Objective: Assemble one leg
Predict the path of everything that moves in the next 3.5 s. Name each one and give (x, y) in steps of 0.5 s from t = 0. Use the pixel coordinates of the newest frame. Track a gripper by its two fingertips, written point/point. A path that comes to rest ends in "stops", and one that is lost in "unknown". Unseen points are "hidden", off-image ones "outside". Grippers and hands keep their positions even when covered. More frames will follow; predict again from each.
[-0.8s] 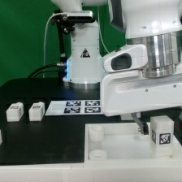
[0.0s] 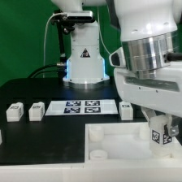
robot gripper: (153, 130)/(171, 136) (151, 130)/(175, 137) (149, 130)/(179, 137) (148, 131)/(180, 137) (150, 133)/(177, 136) (150, 133)/(173, 136) (158, 134)/(169, 141) (162, 135)/(168, 144)

